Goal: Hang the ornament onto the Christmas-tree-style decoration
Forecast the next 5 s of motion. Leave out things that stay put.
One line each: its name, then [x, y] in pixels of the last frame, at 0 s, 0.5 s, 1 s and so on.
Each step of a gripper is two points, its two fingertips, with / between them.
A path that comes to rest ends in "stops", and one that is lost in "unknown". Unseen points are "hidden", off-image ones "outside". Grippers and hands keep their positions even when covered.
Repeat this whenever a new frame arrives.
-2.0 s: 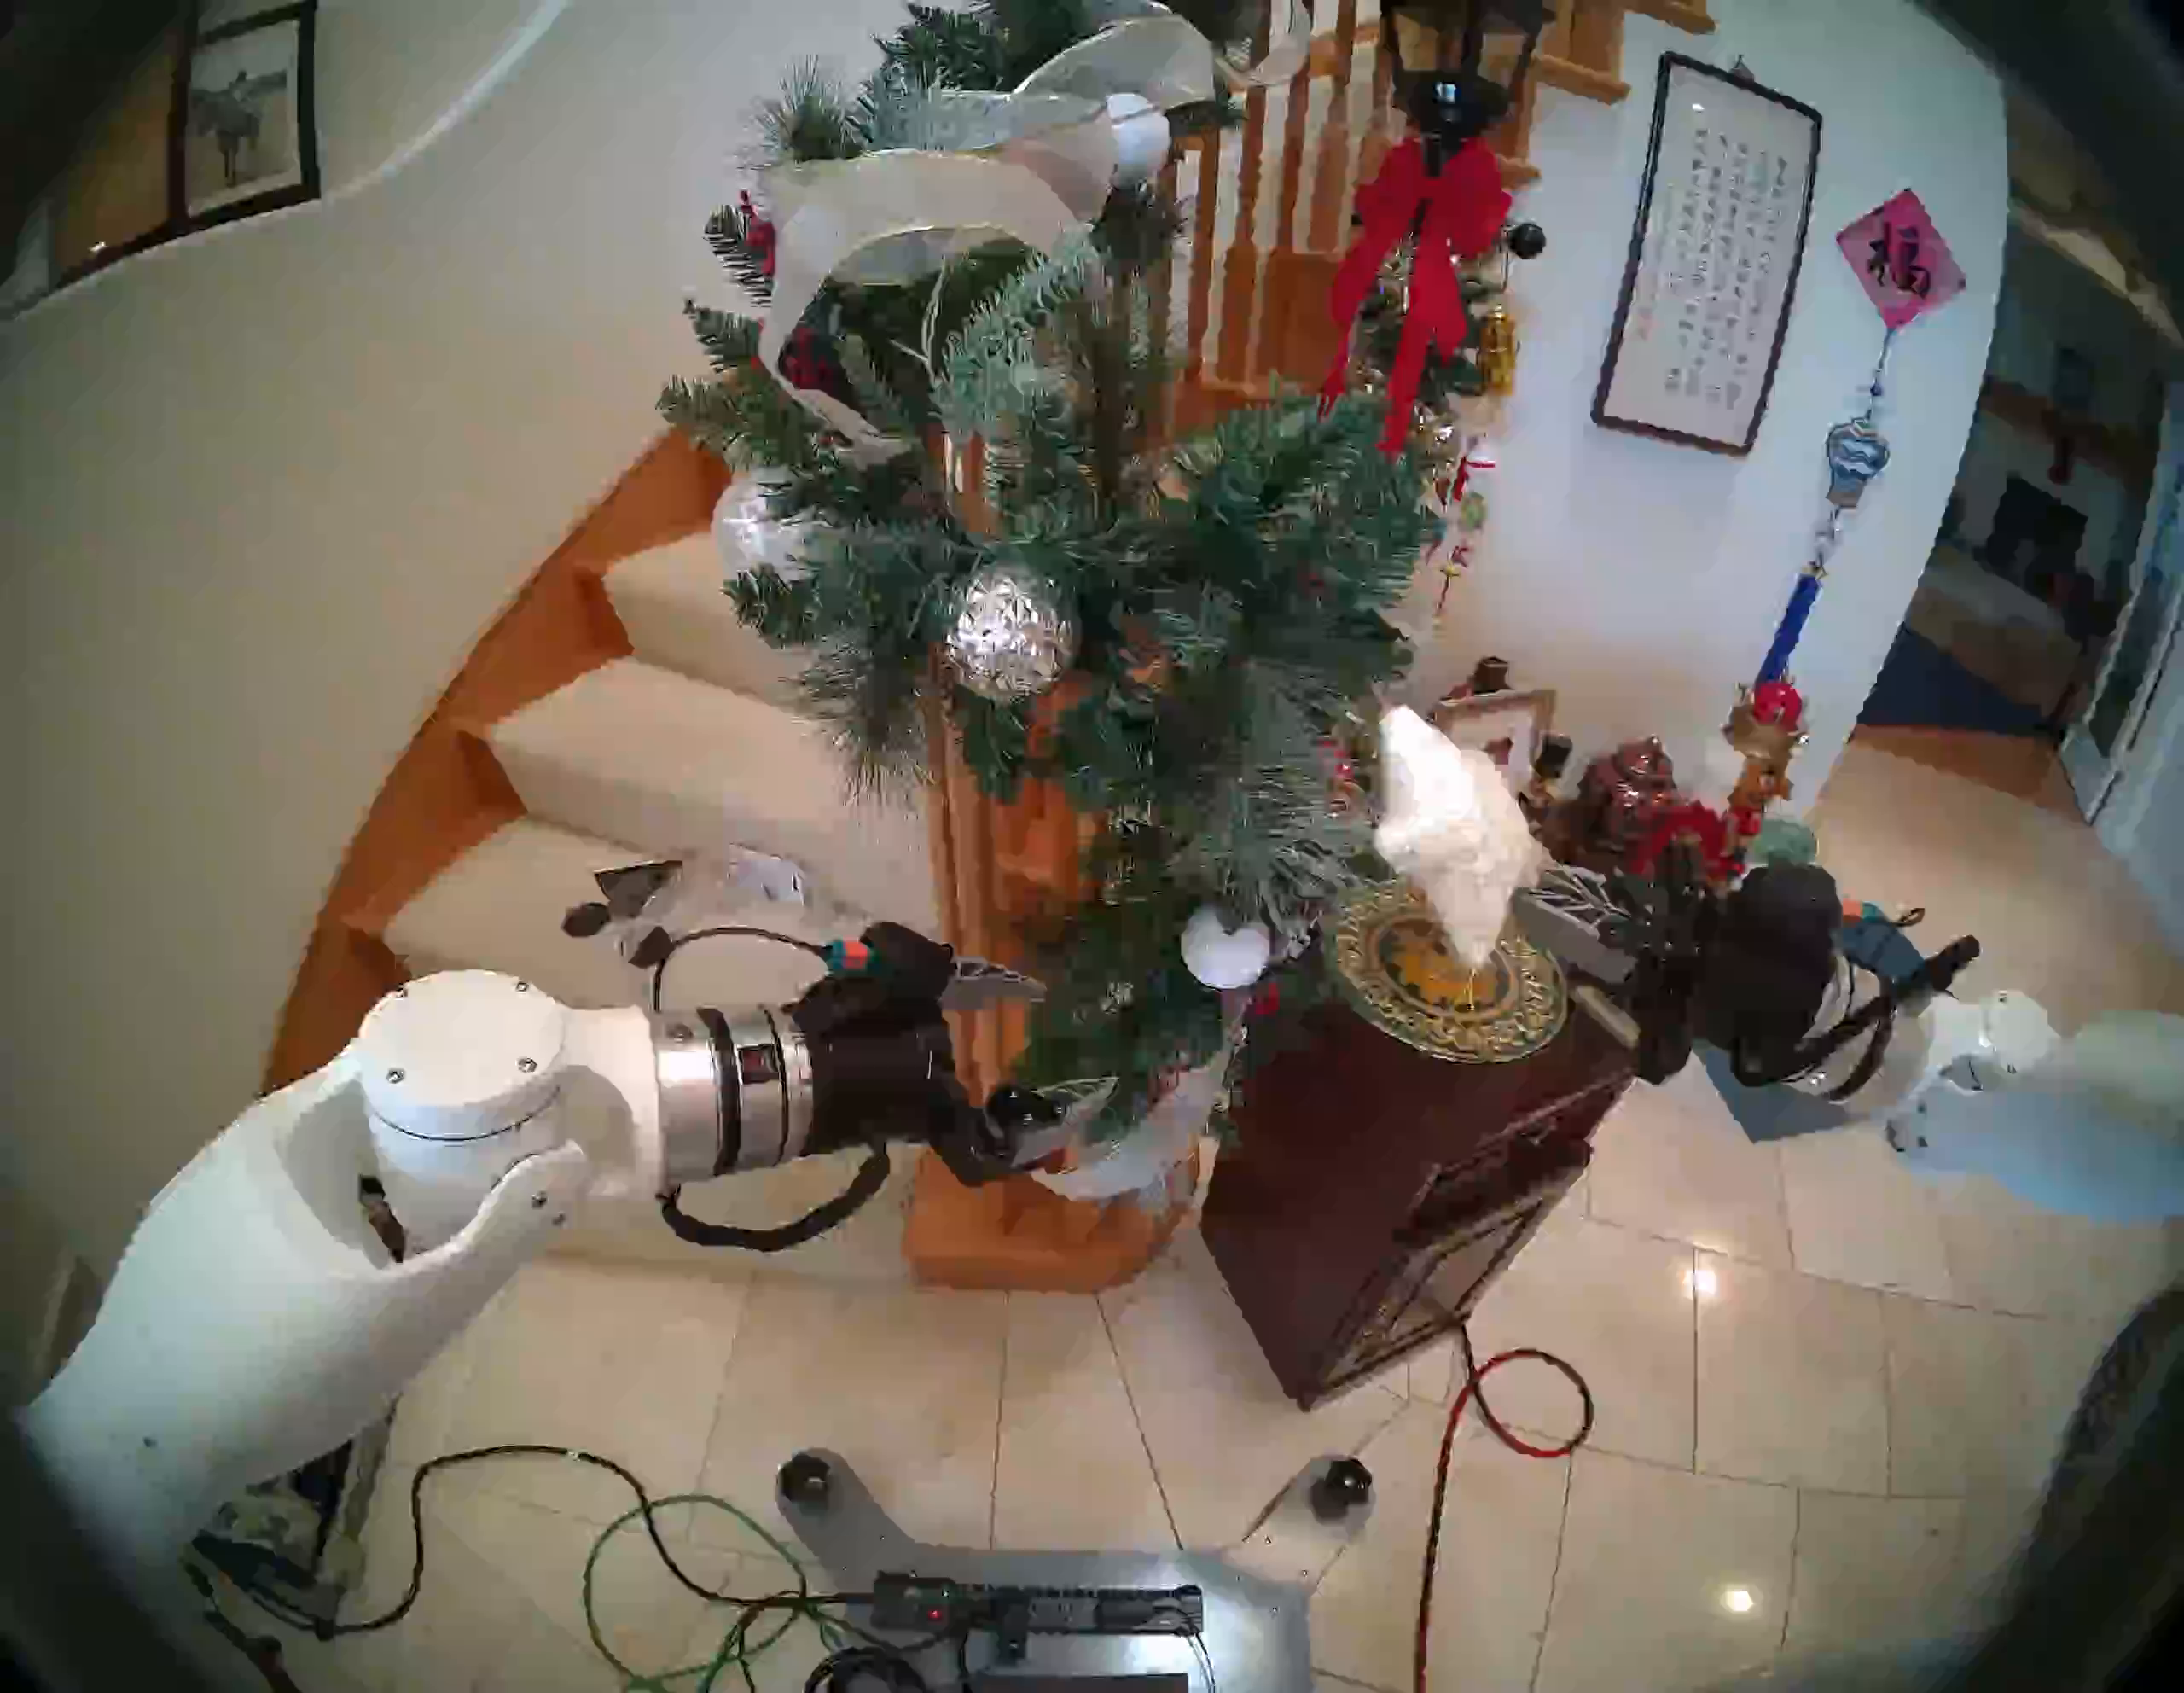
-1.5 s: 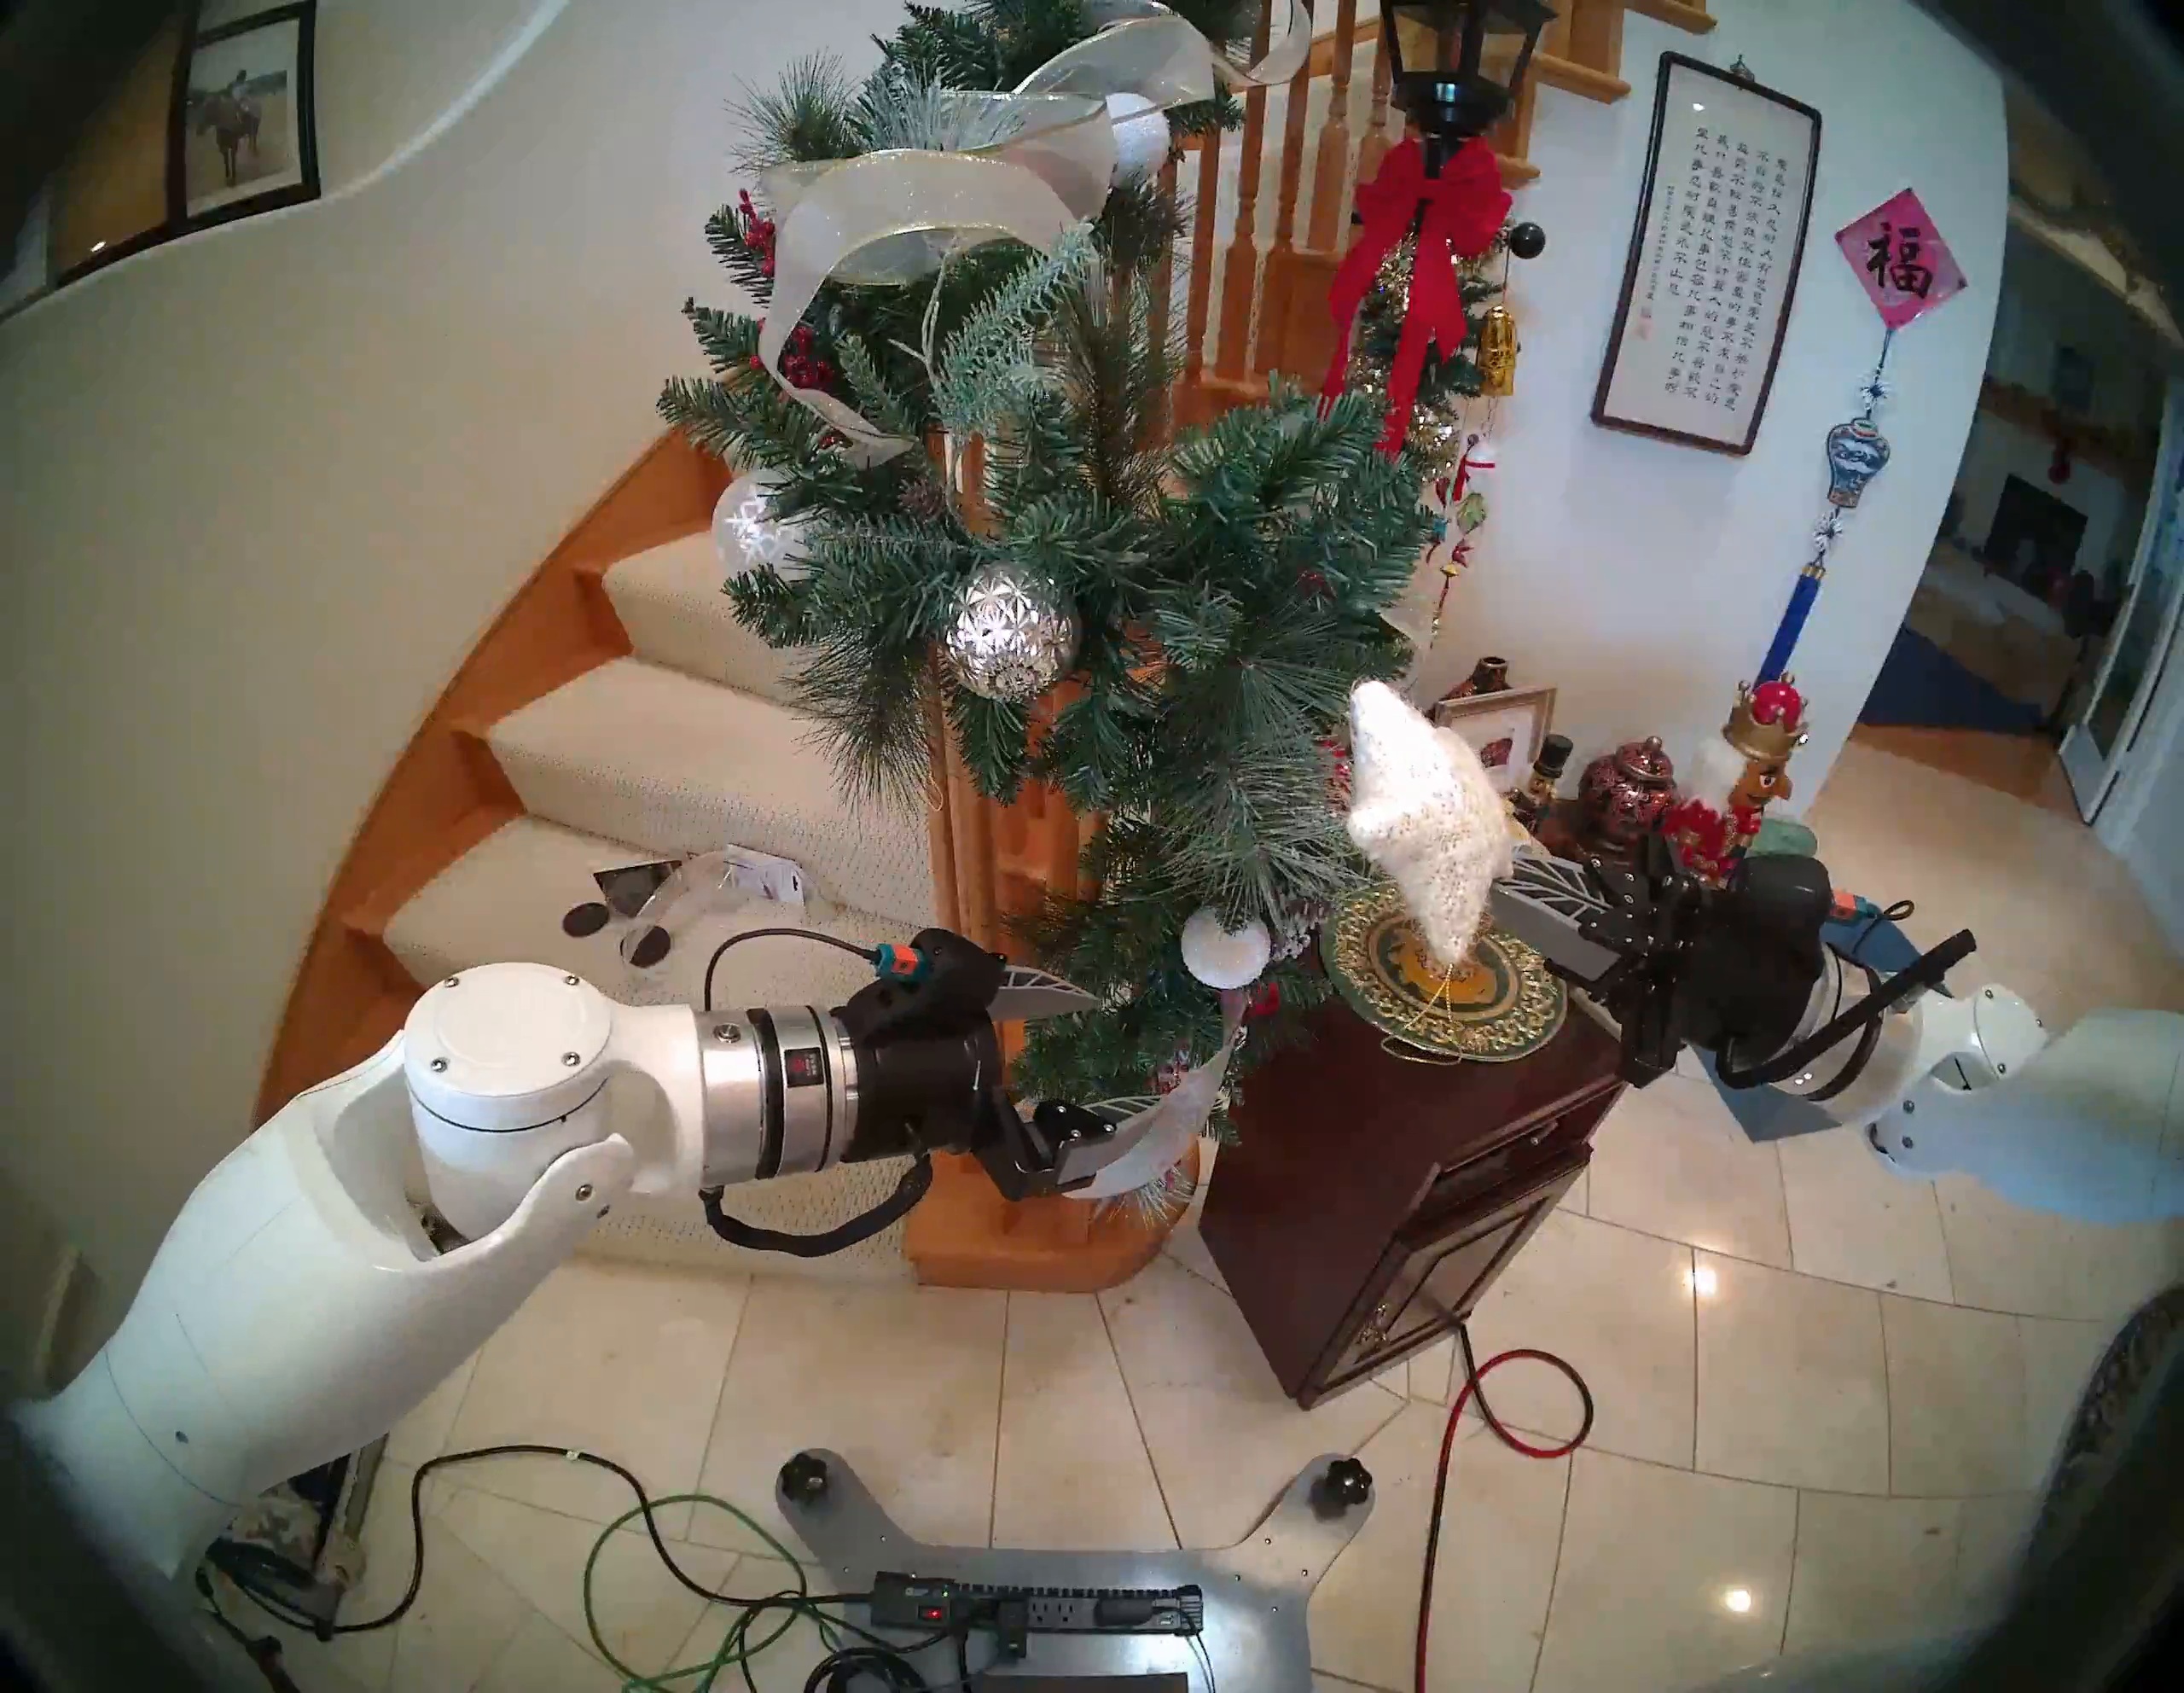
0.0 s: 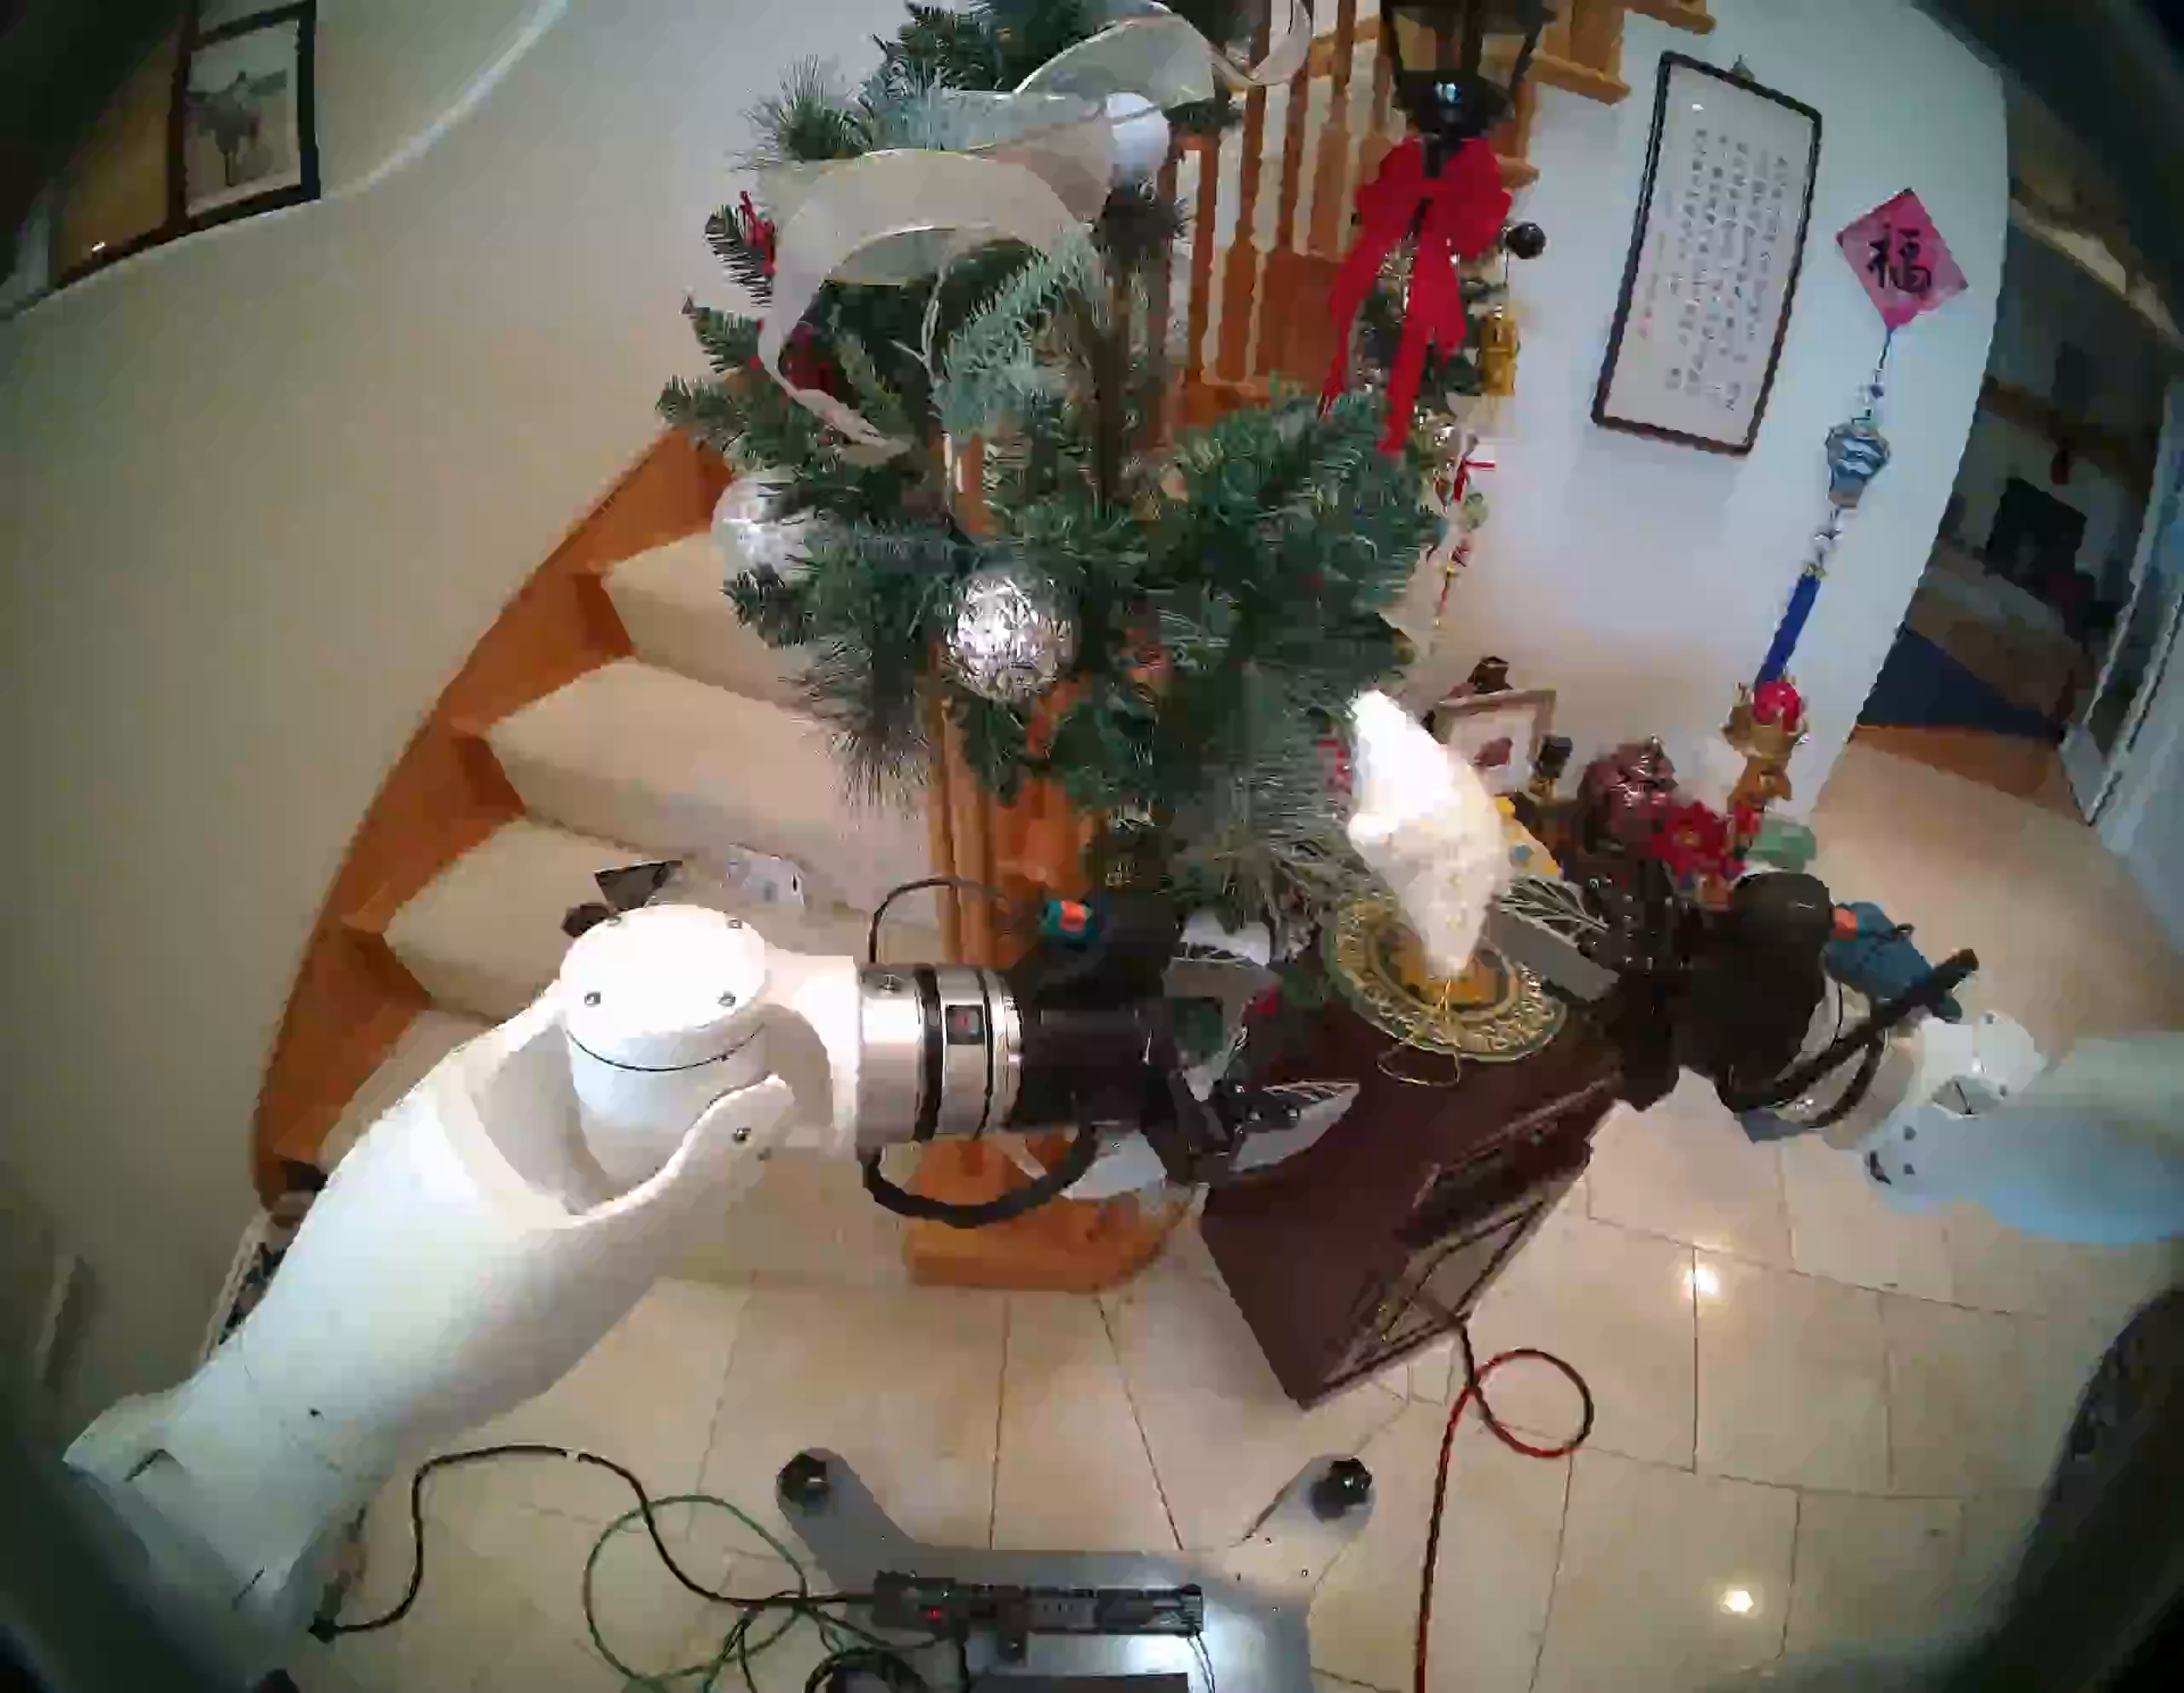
white fuzzy star ornament: [1423, 829] [1420, 840] [1416, 867] [1437, 887] [1474, 853] [1514, 822] [1544, 805] [1572, 791] [1588, 781] [1594, 772] [1590, 763]
robot's left gripper: [1218, 978]/[1286, 1086] [1254, 964]/[1324, 1069] [1279, 978]/[1347, 1082] [1284, 1001]/[1351, 1106] [1303, 1027]/[1368, 1137] [1325, 992]/[1397, 1099] [1355, 961]/[1437, 1060] [1360, 955]/[1442, 1051] [1364, 949]/[1447, 1043] [1380, 937]/[1467, 1026] [1374, 939]/[1465, 1019]
robot's right gripper: [1540, 918]/[1539, 920] [1539, 926]/[1539, 929] [1544, 948]/[1544, 951] [1568, 960]/[1568, 963] [1610, 935]/[1609, 938] [1654, 922]/[1654, 925] [1688, 910]/[1688, 912] [1707, 904]/[1707, 907] stops

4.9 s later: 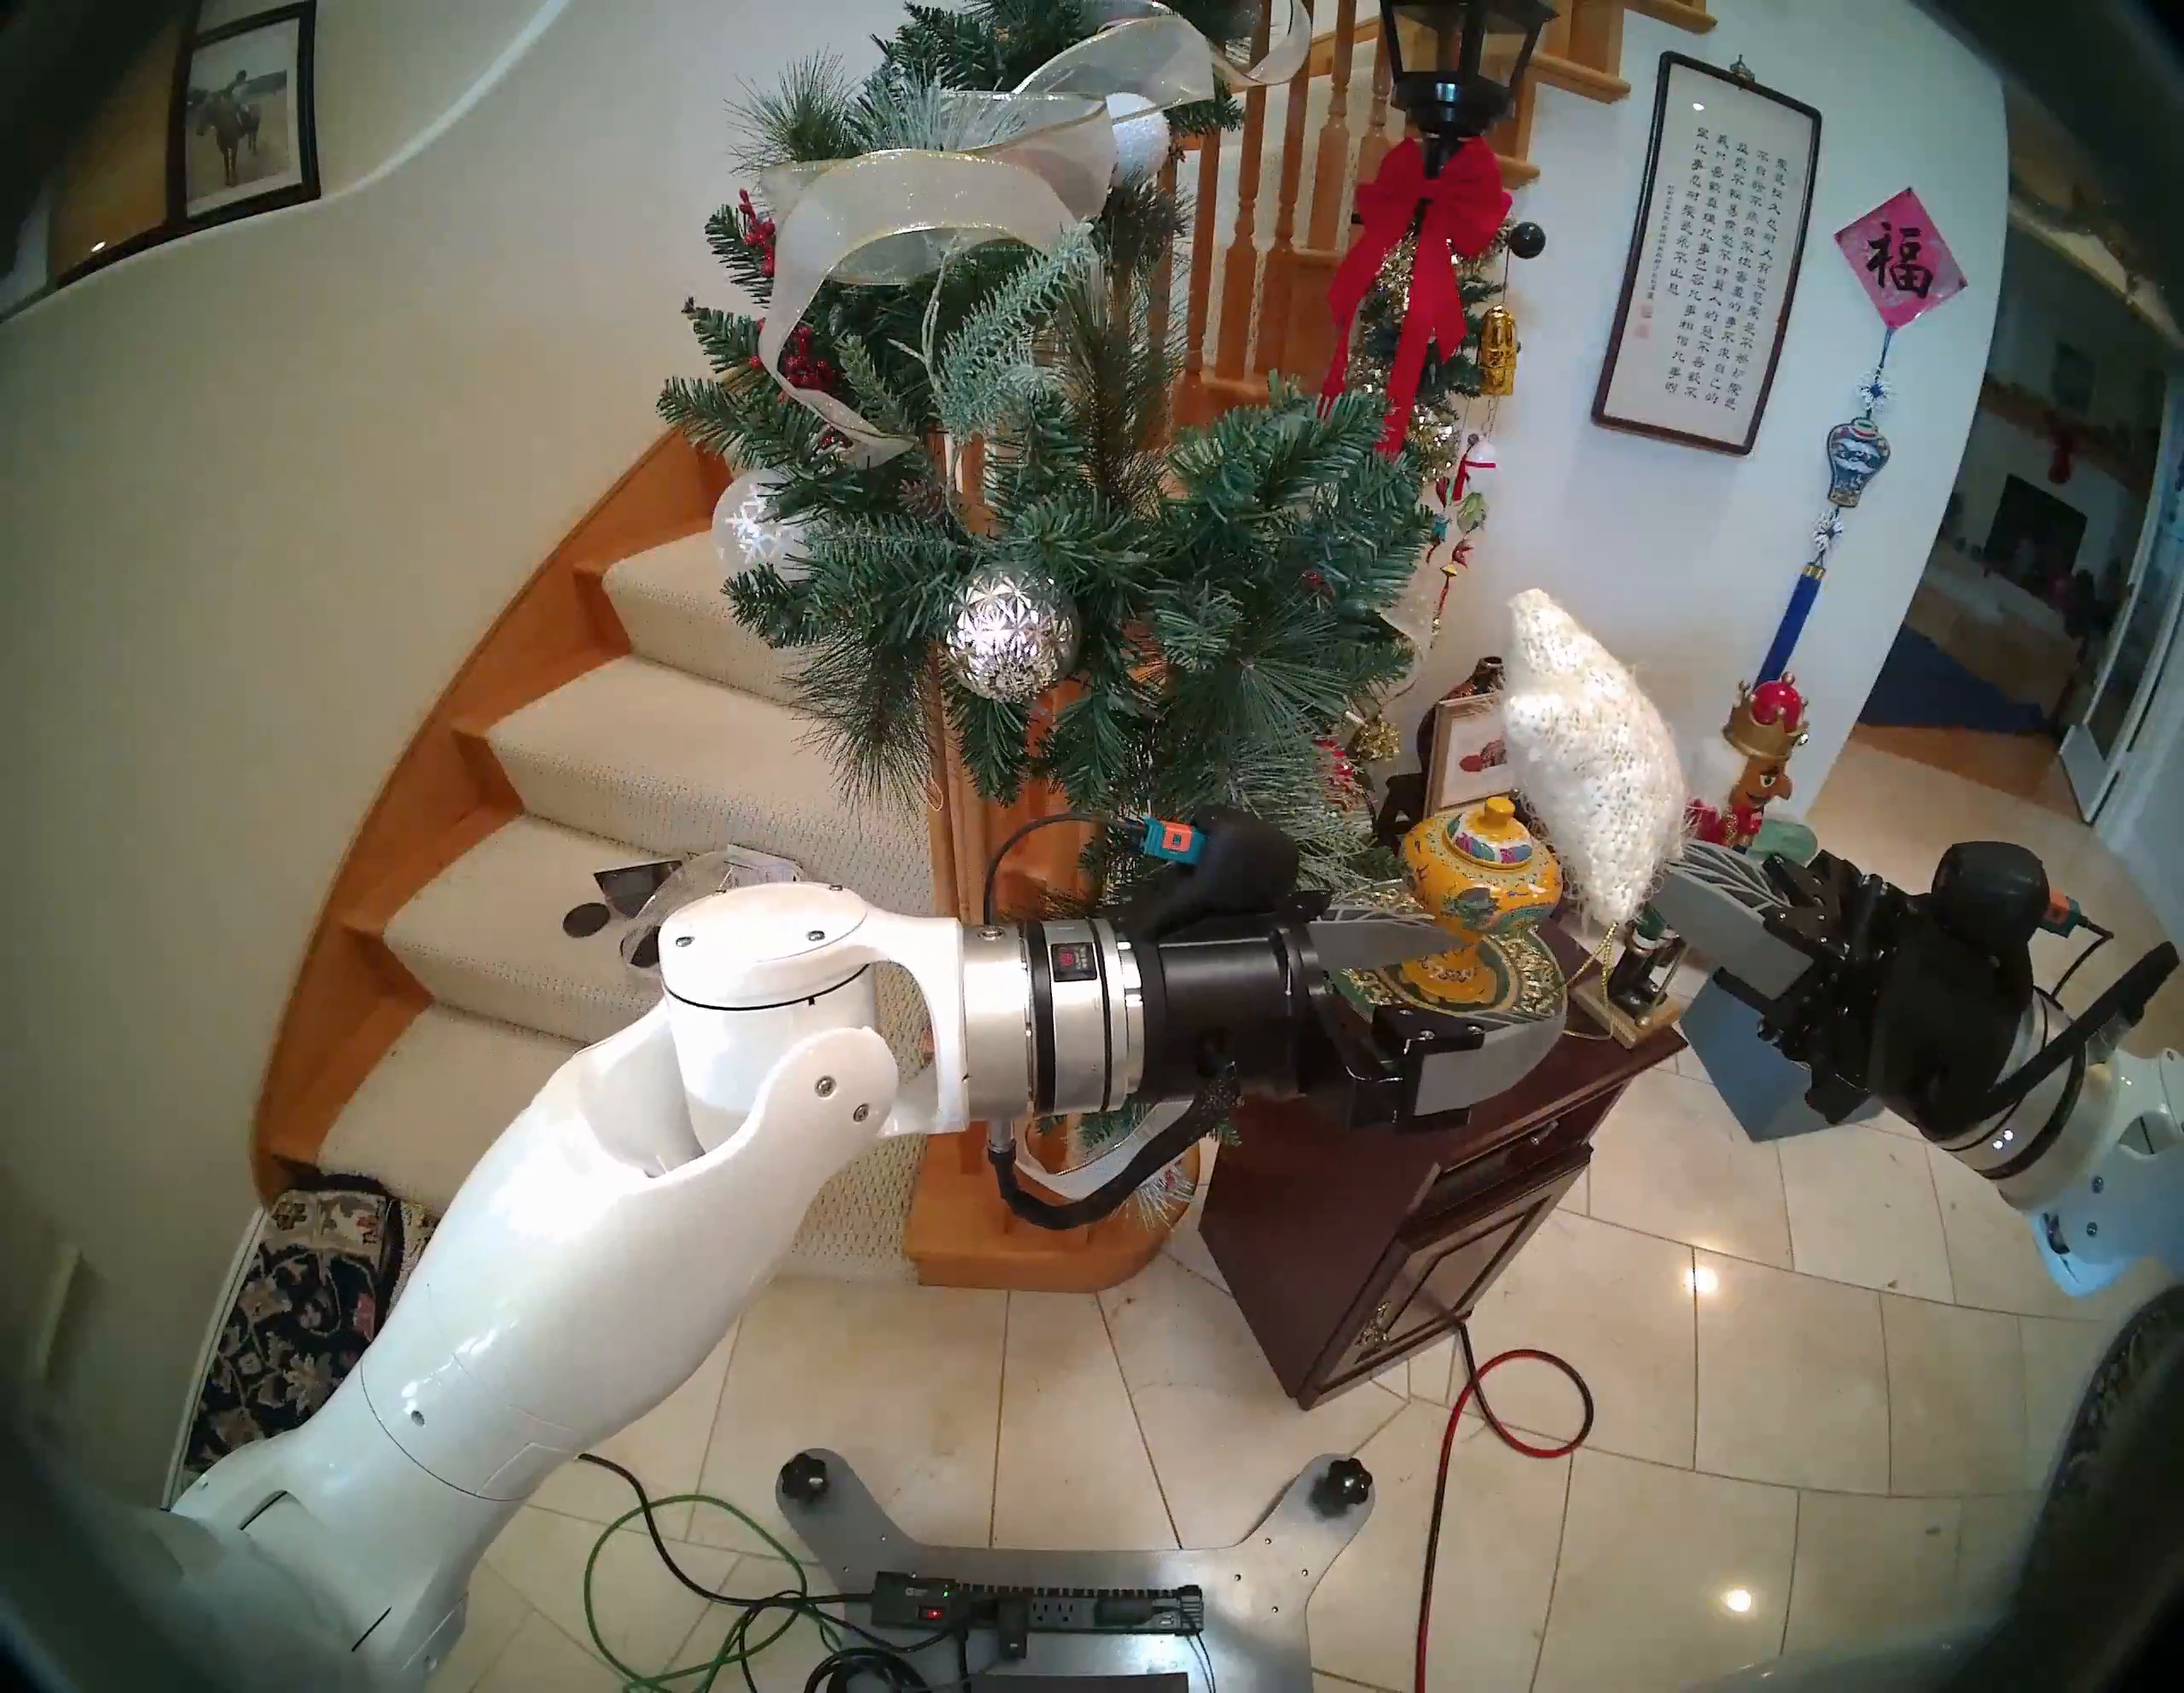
white fuzzy star ornament: [1594, 761] [1577, 771] [1579, 761] [1581, 746] [1585, 727] [1588, 707] [1590, 689] stops
robot's left gripper: [1377, 942]/[1469, 1024] [1365, 927]/[1453, 998] [1397, 944]/[1419, 961] [1414, 951]/[1418, 954] [1419, 957]/[1430, 966] [1386, 925]/[1476, 1001] [1369, 890]/[1466, 956] [1364, 853]/[1464, 899] [1394, 862]/[1497, 910] [1418, 894]/[1523, 948] [1409, 883]/[1513, 937]
robot's right gripper: [1714, 894]/[1713, 897] [1719, 873]/[1719, 876] [1722, 863]/[1722, 866] [1723, 856]/[1723, 859] [1728, 849]/[1728, 852] [1731, 841]/[1731, 844] [1734, 829]/[1734, 832] stops

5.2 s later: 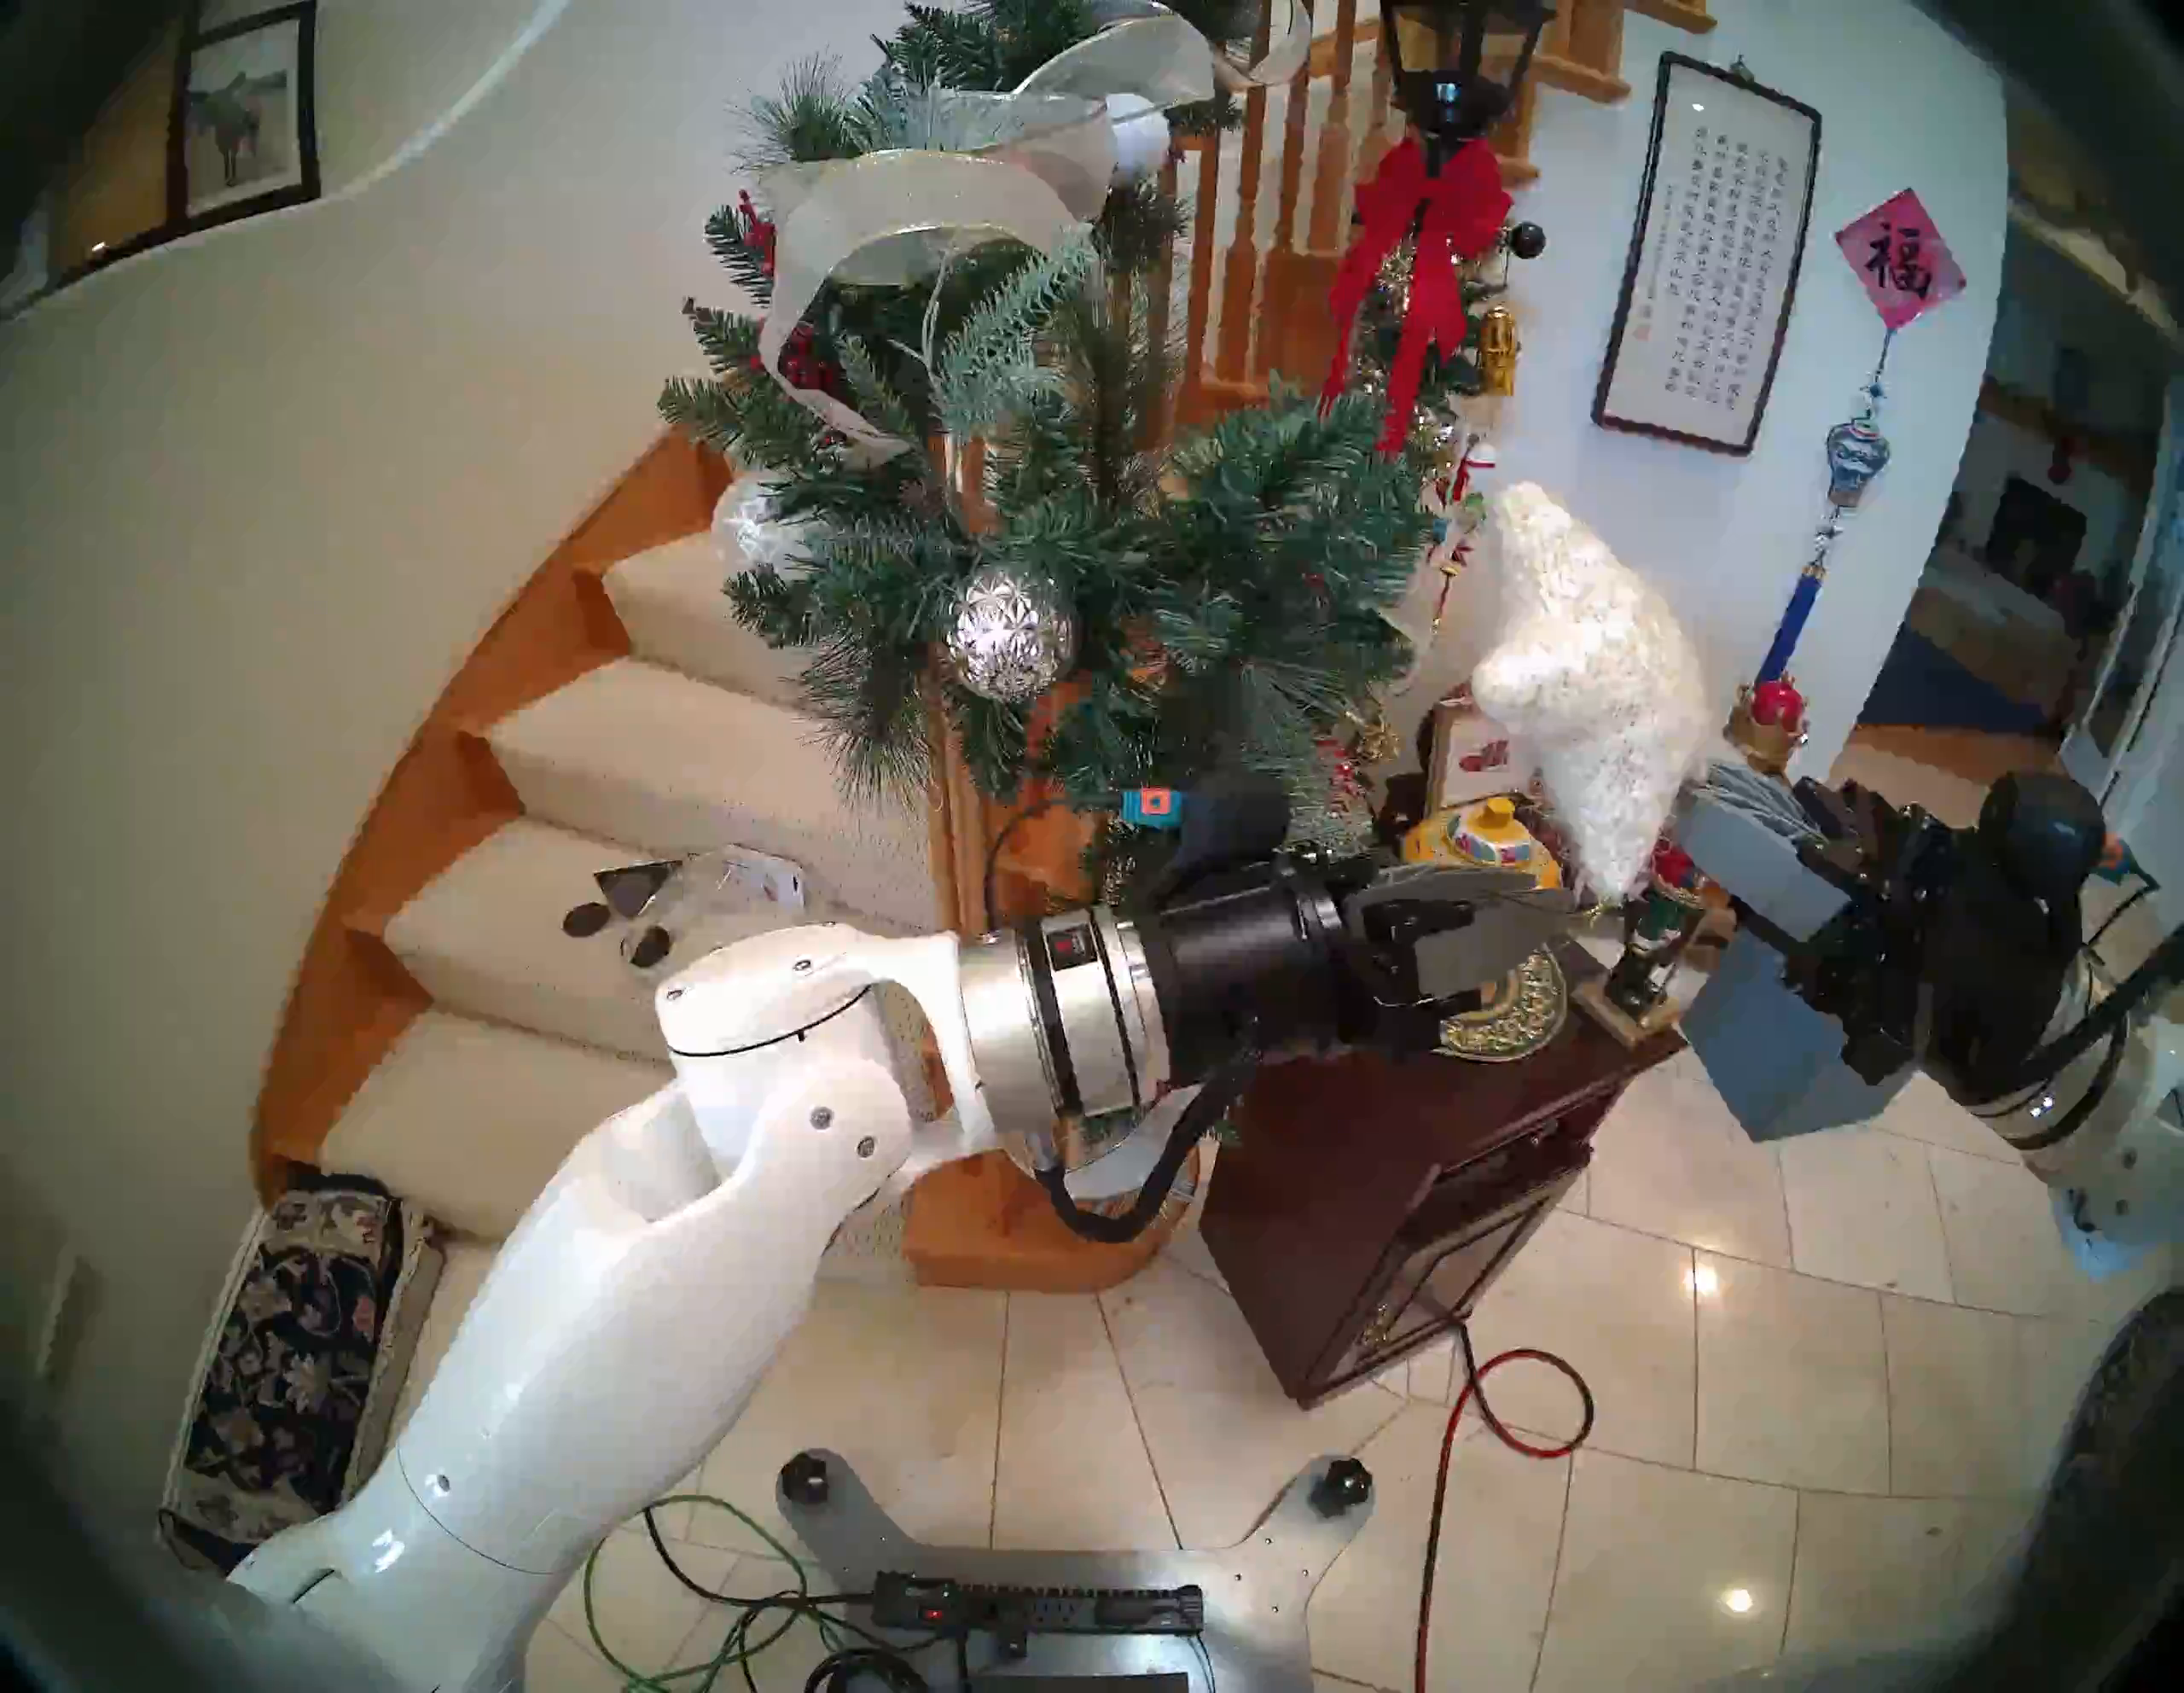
white fuzzy star ornament: [1594, 683] [1594, 683] [1536, 720] [1392, 812] hidden hidden [1298, 964] [1304, 969] [1310, 976] [1314, 983] hidden
robot's left gripper: [1418, 886]/[1500, 930] [1453, 900]/[1484, 918] [1472, 909]/[1476, 911] [1471, 913]/[1475, 915] [1469, 912]/[1473, 915] [1461, 934]/[1465, 937] [1449, 949]/[1453, 952] [1458, 959]/[1462, 961] [1471, 970]/[1475, 973] stops
robot's right gripper: [1739, 822]/[1739, 825] [1740, 821]/[1740, 824] [1740, 821]/[1740, 824] [1736, 812]/[1734, 875] [1739, 795]/[1735, 911] [1753, 794]/[1746, 906] [1792, 863]/[1776, 968] [1837, 932]/[1817, 1034] [1888, 949]/[1864, 1046] [1905, 977]/[1880, 1072] [1895, 986]/[1869, 1077]

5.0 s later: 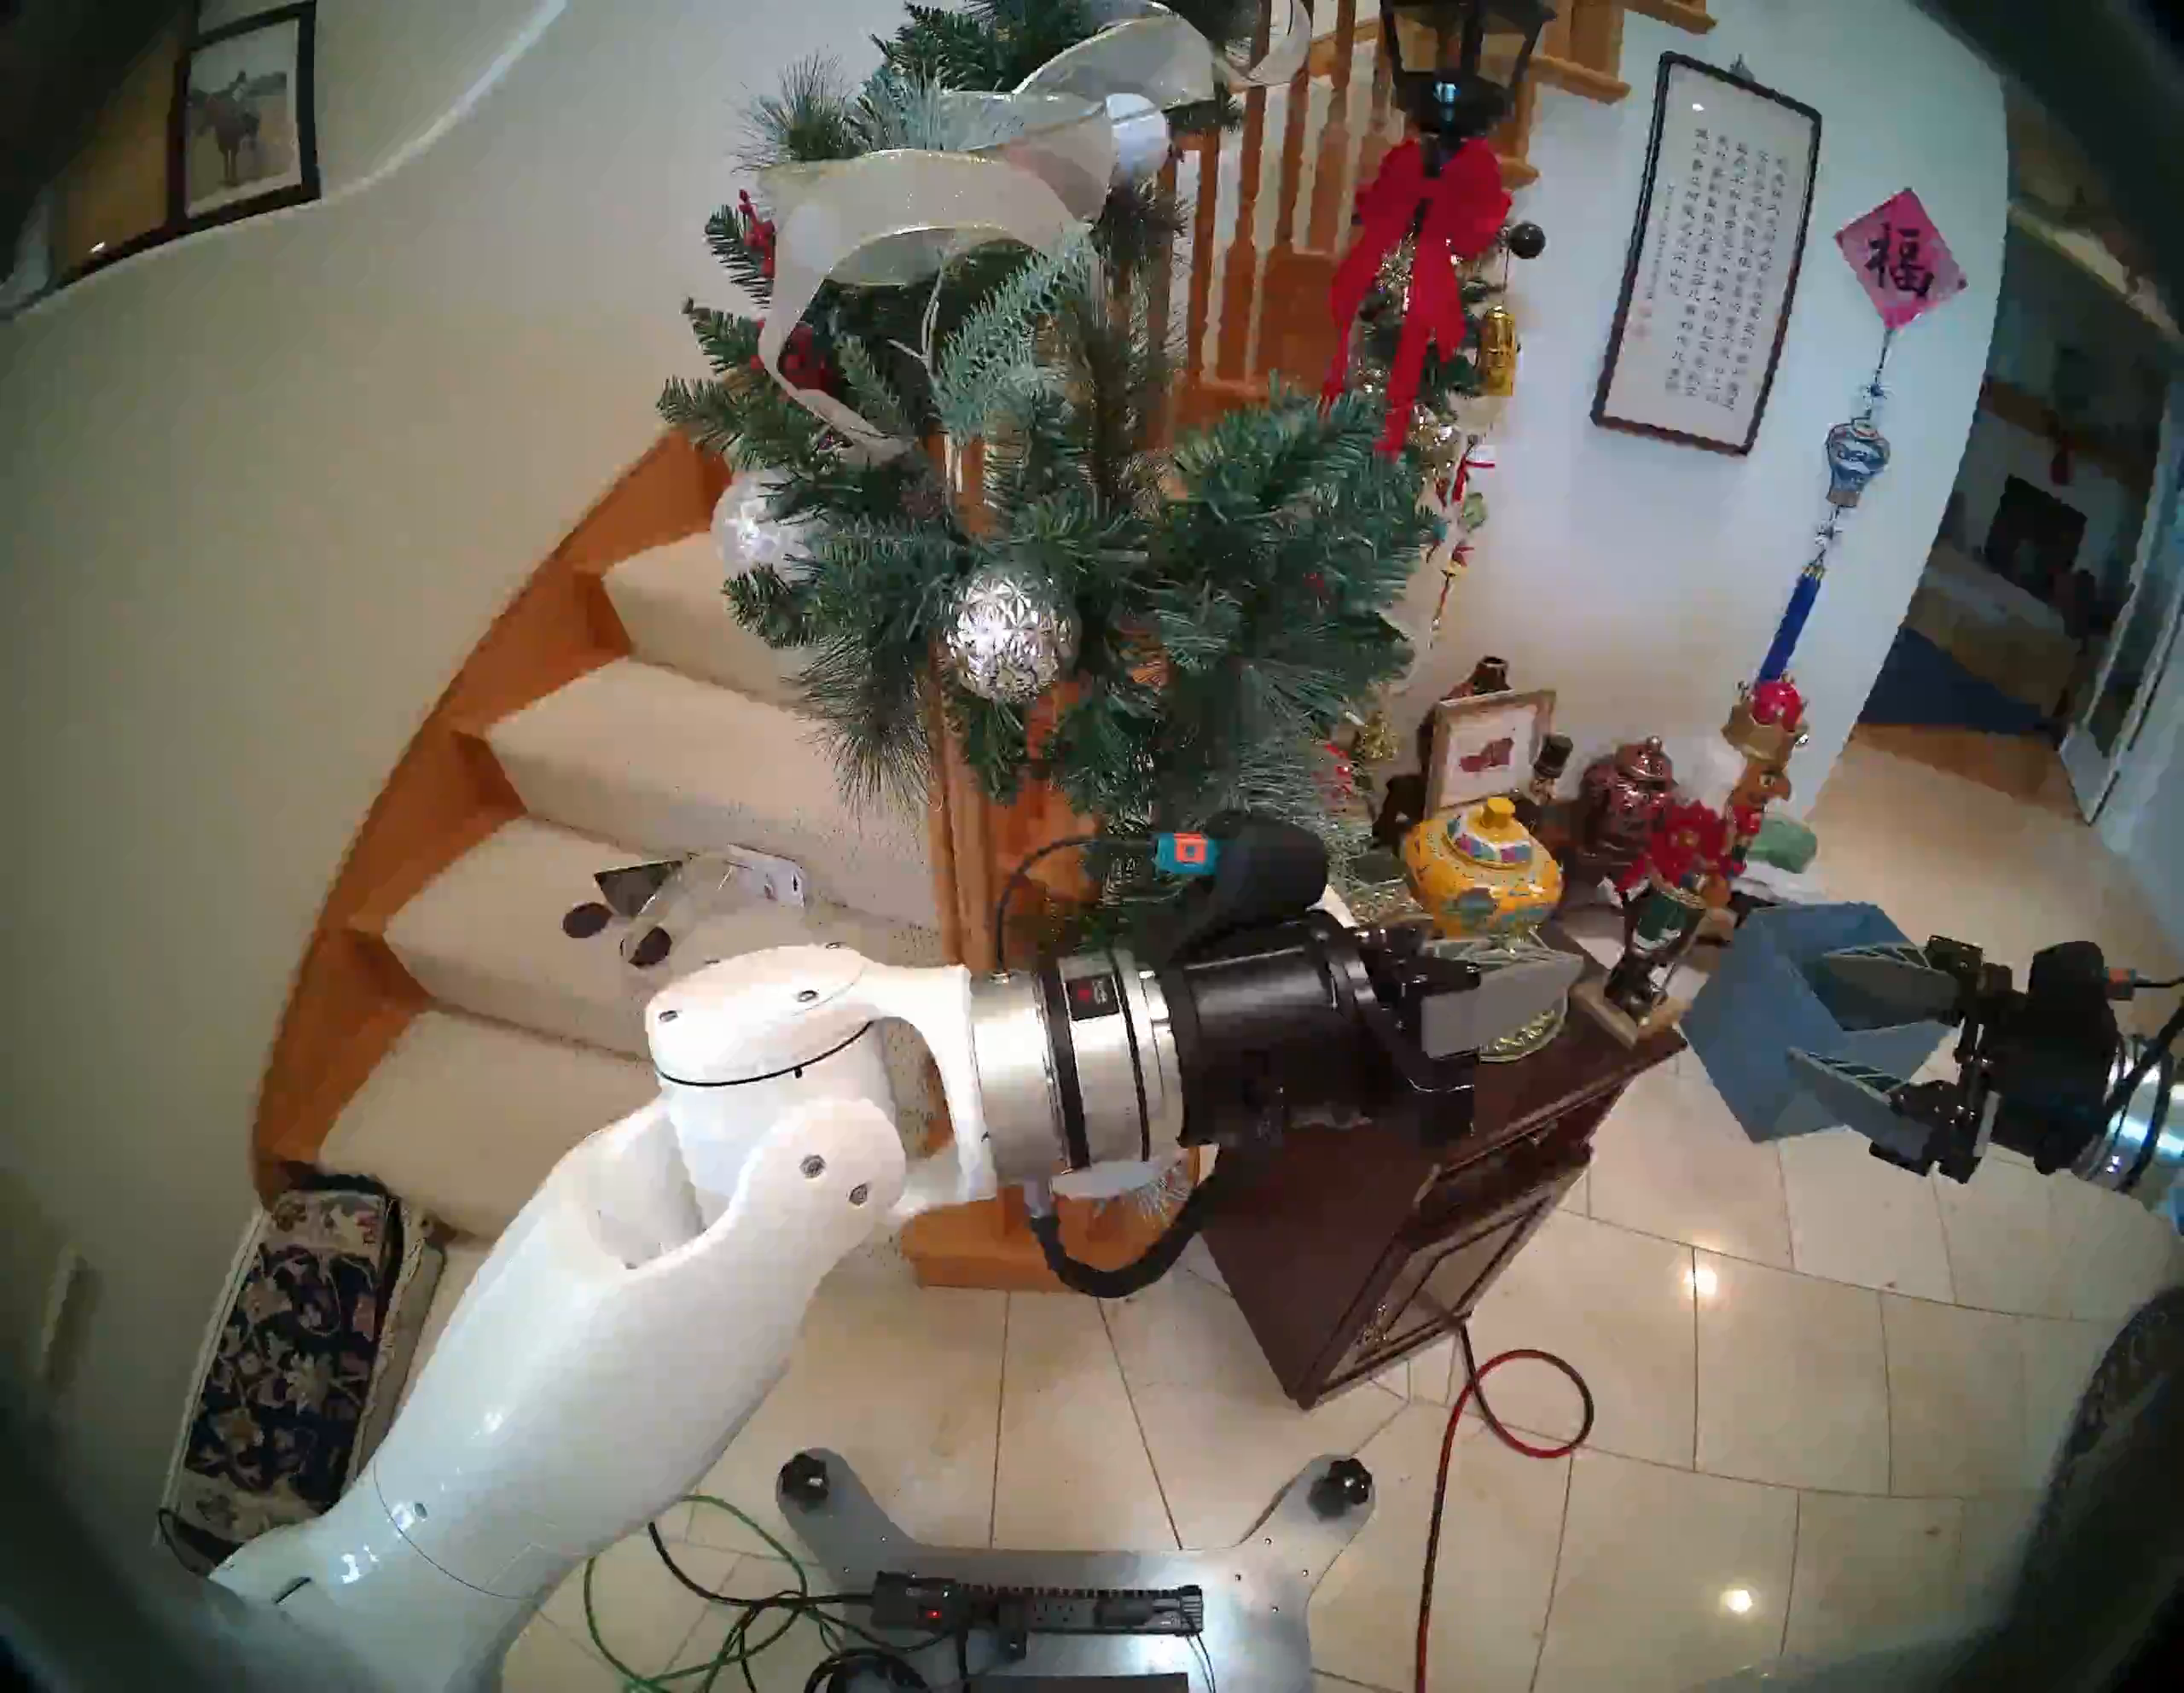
white fuzzy star ornament: hidden hidden hidden hidden hidden [1501, 1260] [1425, 1190] [1348, 1120] [1377, 1160] [1285, 1072] [1212, 987]
robot's left gripper: [1479, 976]/[1483, 978] [1480, 975]/[1484, 978] [1497, 989]/[1502, 992] [1509, 997]/[1513, 1000] [1504, 1020]/[1508, 1024] [1585, 975]/[1591, 980] [1569, 958]/[1575, 962] [1435, 957]/[1440, 961] [1391, 933]/[1396, 938] [1314, 875]/[1319, 879] [1263, 808]/[1267, 811]

